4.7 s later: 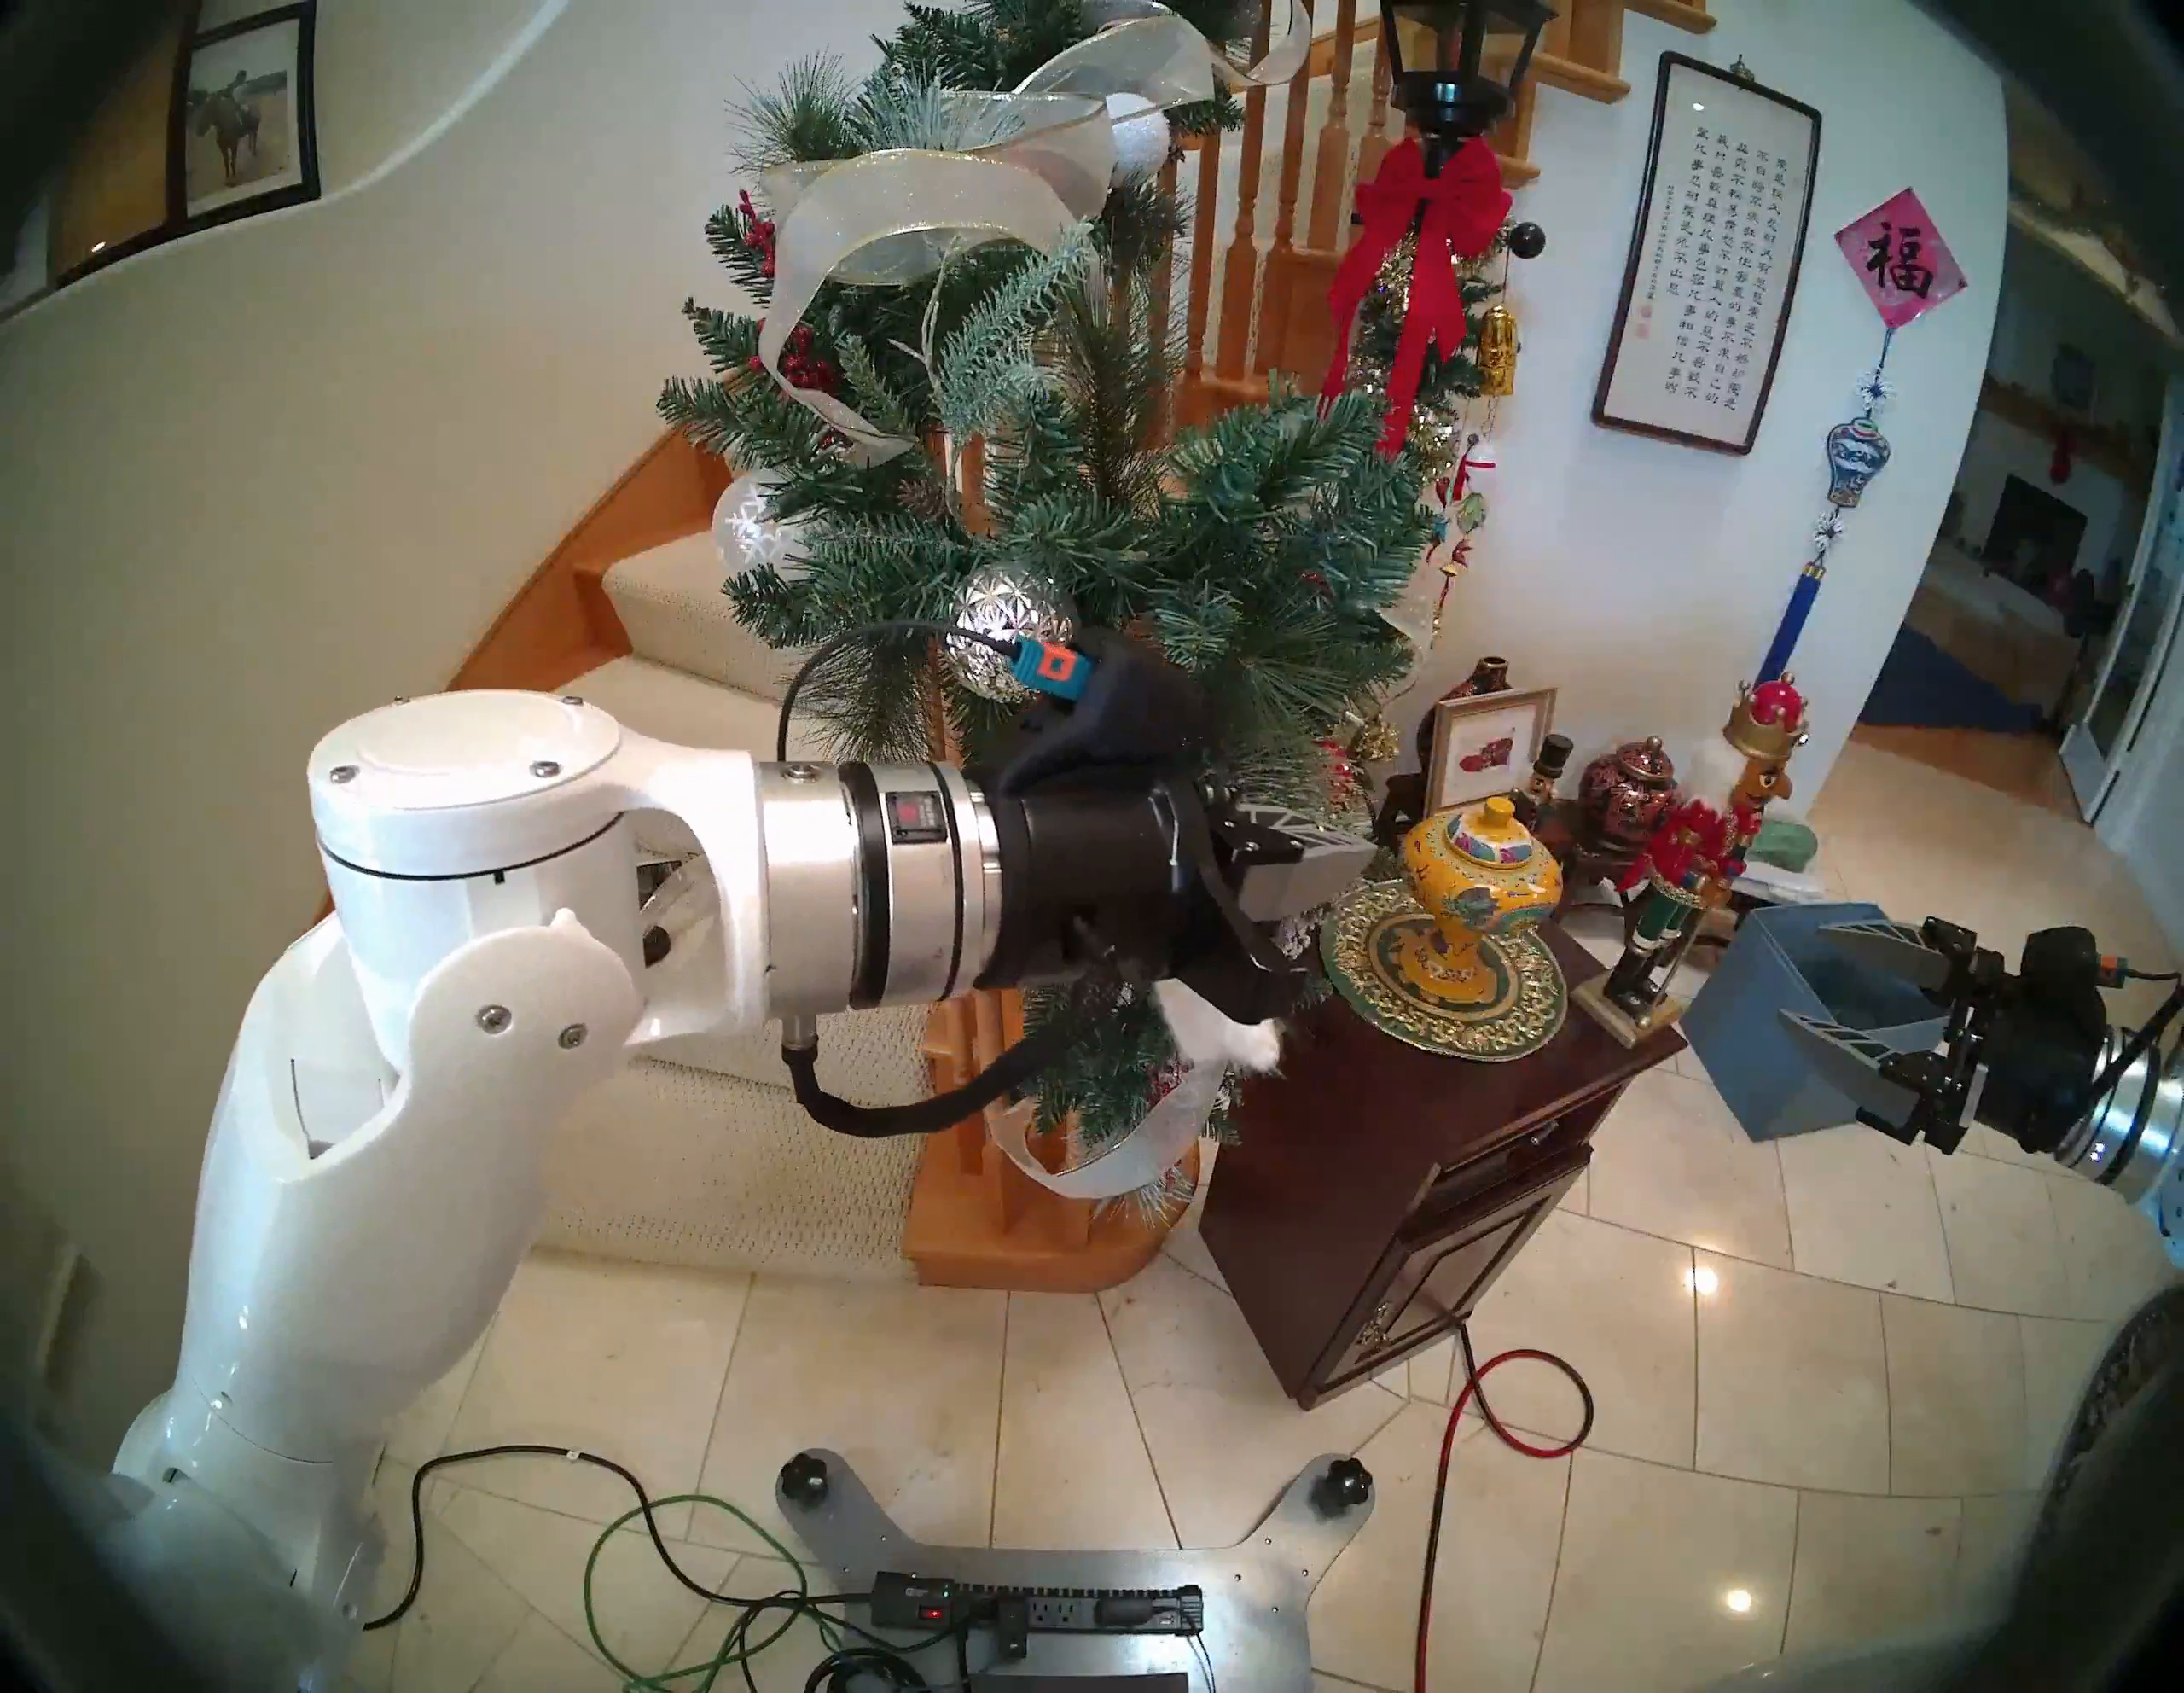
white fuzzy star ornament: [1198, 983] [1222, 990] [1317, 1034] [1297, 956] [1276, 877] [1287, 882] [1297, 886] [1307, 891] [1259, 848] [1211, 806] [1201, 803]
robot's left gripper: [1288, 848]/[1293, 852] [1255, 787]/[1260, 790] [1295, 766]/[1300, 769] [1323, 755]/[1328, 757] [1300, 691]/[1305, 691] [1358, 640]/[1364, 640] [1408, 611]/[1414, 611] [1360, 653]/[1366, 653] [1252, 612]/[1258, 612] [1218, 550]/[1224, 550] [1210, 536]/[1215, 536]

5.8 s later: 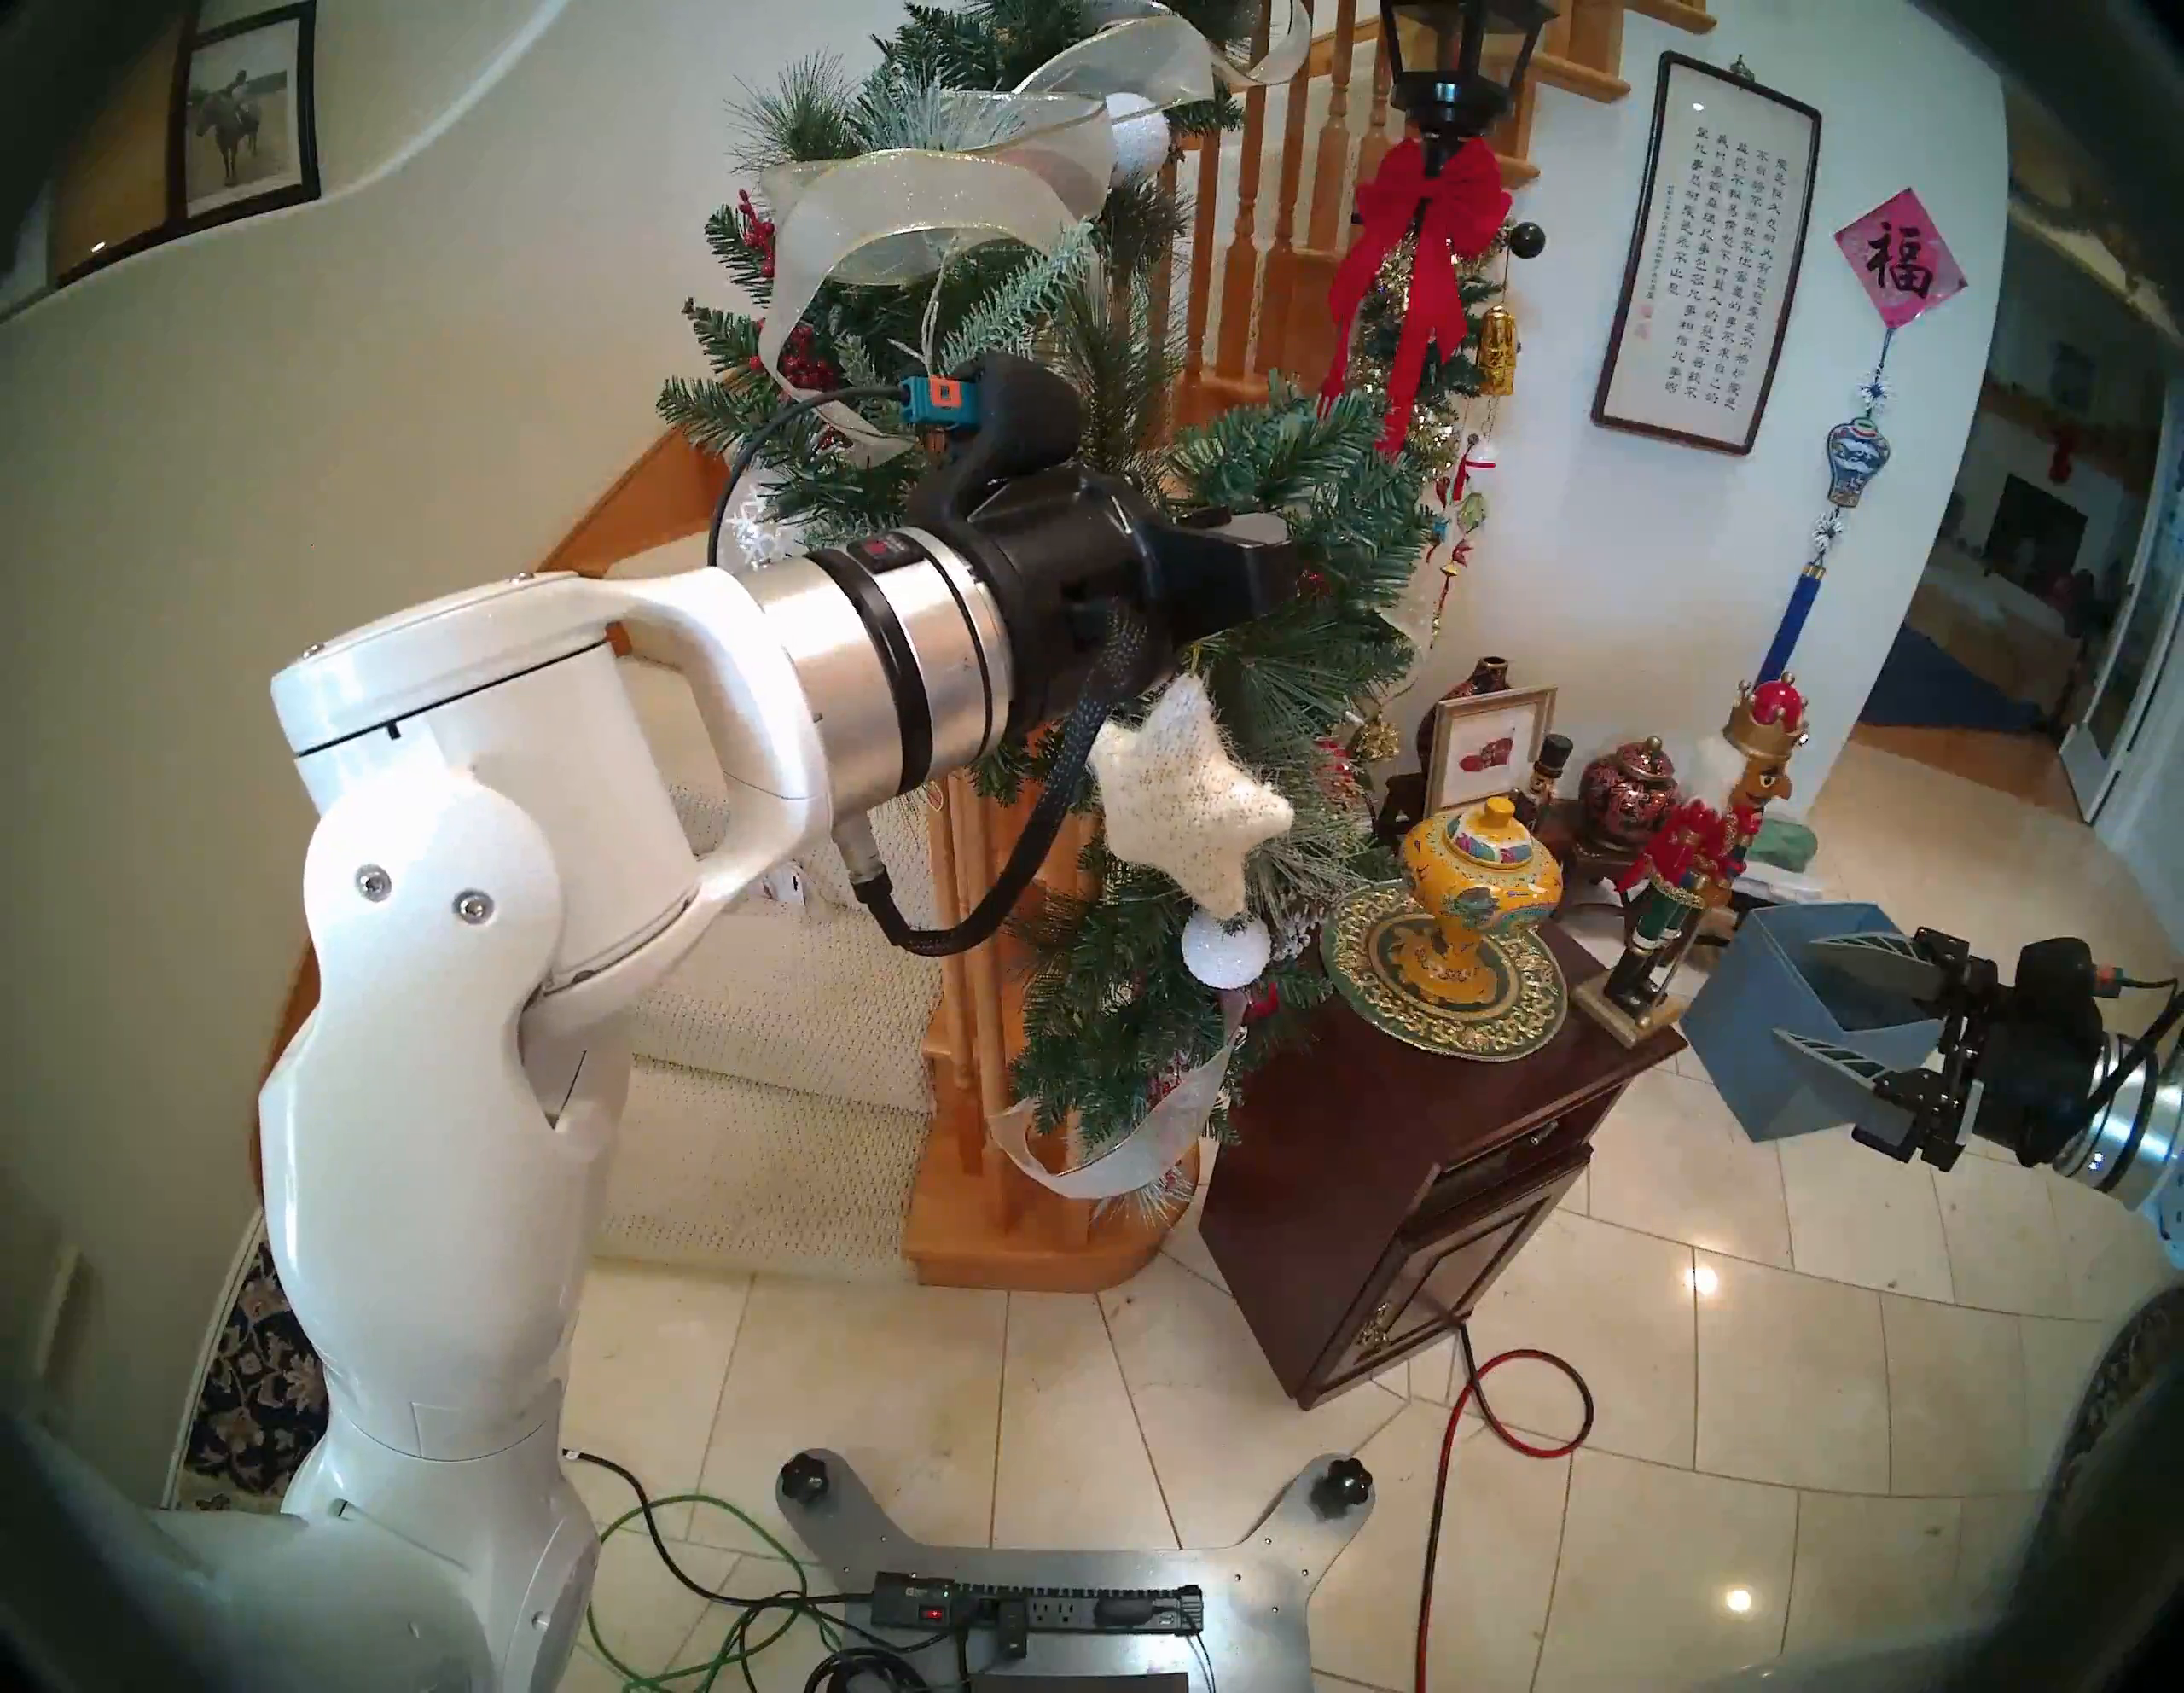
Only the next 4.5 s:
white fuzzy star ornament: [1184, 799] [1183, 804] [1182, 808] [1181, 813] [1181, 816] [1199, 818] [1241, 802] [1255, 755] [1218, 690] [1232, 618]
robot's left gripper: [1217, 545]/[1222, 544] [1218, 550]/[1223, 549] [1215, 556]/[1220, 555] [1211, 563]/[1216, 563] [1207, 570]/[1212, 569] [1237, 573]/[1242, 572] [1296, 539]/[1302, 539] [1288, 445]/[1294, 444] [1258, 347]/[1265, 346] [1280, 233]/[1287, 231]

